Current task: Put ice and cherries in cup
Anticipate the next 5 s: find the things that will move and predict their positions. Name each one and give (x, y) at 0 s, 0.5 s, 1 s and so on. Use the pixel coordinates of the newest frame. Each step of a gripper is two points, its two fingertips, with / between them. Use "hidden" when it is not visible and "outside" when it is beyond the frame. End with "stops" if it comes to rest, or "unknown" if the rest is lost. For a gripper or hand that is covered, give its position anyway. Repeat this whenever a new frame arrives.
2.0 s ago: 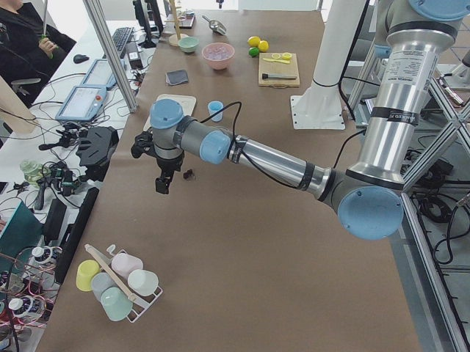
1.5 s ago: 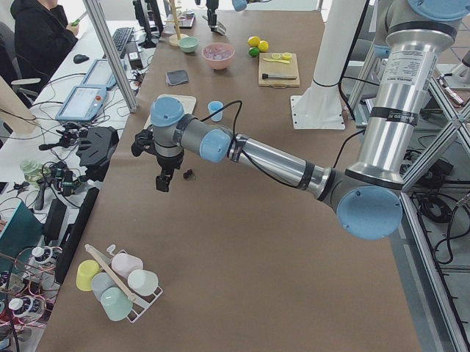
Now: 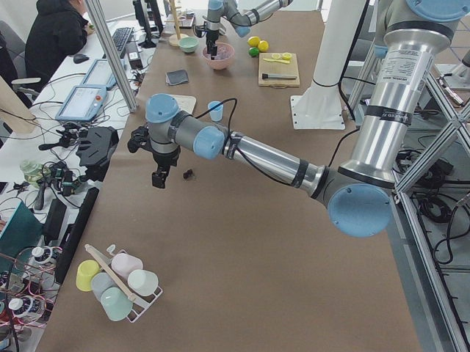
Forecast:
robot's right gripper: (211, 60)/(208, 54) (211, 59)/(210, 56) (212, 57)/(211, 56) (213, 57)/(212, 55) (215, 59)/(211, 52) (218, 60)/(214, 53) (220, 59)/(216, 53) (220, 60)/(217, 55) (218, 59)/(217, 56) (218, 55)/(216, 52) (214, 65)/(214, 63)

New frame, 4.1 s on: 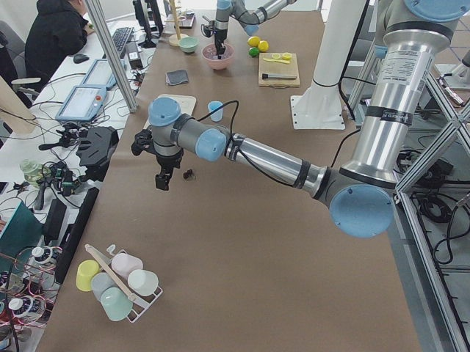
clear ice cube: hidden hidden (217, 73) (217, 82) (216, 92) (215, 100) (213, 104) hidden hidden hidden hidden
robot's right gripper: (218, 59)/(217, 56) (217, 54)/(216, 51) (215, 68)/(214, 66) (217, 91)/(217, 88) (215, 98)/(215, 94) (213, 100)/(214, 97) (210, 105)/(210, 101) (211, 102)/(211, 93) (211, 65)/(209, 58) (215, 51)/(211, 44) (215, 55)/(210, 48)

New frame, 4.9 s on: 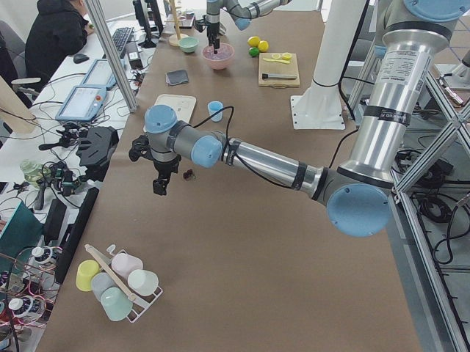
robot's right gripper: (215, 53)/(210, 46) (216, 58)/(212, 52) (216, 60)/(212, 55) (214, 60)/(212, 58) (207, 63)/(206, 62) (203, 88)/(203, 86) (211, 101)/(211, 98) (213, 104)/(213, 99) (201, 80)/(201, 71) (216, 57)/(215, 50) (227, 55)/(226, 47)

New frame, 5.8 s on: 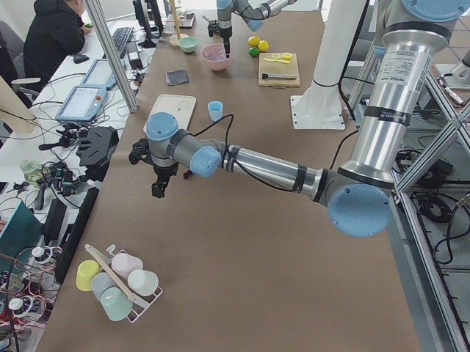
clear ice cube: hidden hidden hidden hidden hidden hidden hidden (226, 56) (221, 65) (215, 76) (217, 94)
robot's left gripper: (162, 196)/(173, 176) (163, 197)/(174, 177) (163, 196)/(174, 176) (164, 196)/(175, 176) (166, 197)/(177, 177) (166, 197)/(177, 177) (166, 197)/(177, 177) (167, 197)/(178, 177) (167, 198)/(178, 178) (166, 194)/(177, 174) (167, 187)/(179, 168)
robot's right gripper: (227, 57)/(226, 50) (225, 59)/(224, 51) (224, 60)/(223, 52) (225, 59)/(224, 53) (225, 58)/(224, 53) (224, 58)/(224, 54) (224, 57)/(223, 55) (224, 56)/(223, 54) (216, 56)/(216, 53) (211, 78)/(212, 75) (213, 95)/(214, 92)

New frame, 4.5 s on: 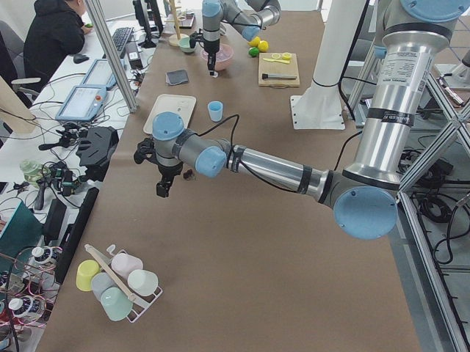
clear ice cube: (215, 75) (217, 93) (216, 98) (216, 101) (215, 102) (215, 103) hidden hidden hidden hidden hidden
robot's left gripper: (166, 195)/(177, 175) (167, 187)/(179, 168) (171, 188)/(183, 169) (171, 188)/(183, 170) (171, 187)/(183, 169) (170, 177)/(182, 160) (171, 171)/(181, 156) (174, 177)/(184, 163) (178, 177)/(187, 162) (181, 178)/(190, 165) (182, 179)/(190, 168)
robot's right gripper: (211, 76)/(212, 73) (213, 94)/(214, 92) (212, 98)/(213, 95) (213, 101)/(213, 99) (213, 104)/(214, 98) (212, 99)/(215, 89) (212, 60)/(212, 54) (229, 25)/(227, 19) (238, 14)/(234, 8) (238, 11)/(234, 5) (238, 10)/(234, 4)

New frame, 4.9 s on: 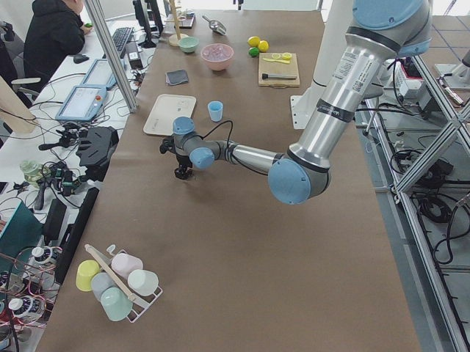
dark cherries: (189, 174) (195, 173) (200, 173) (201, 173) (201, 173) (202, 174) (202, 173) (201, 170) hidden hidden hidden
robot's left gripper: (182, 179)/(190, 168) (185, 174)/(187, 171) (186, 161)/(186, 160) (187, 172)/(192, 163) (193, 182)/(198, 168) (199, 181)/(203, 167) (200, 179)/(203, 171) (201, 166)/(202, 163) (202, 122)/(202, 119) (213, 102)/(213, 100) (217, 103)/(217, 100)

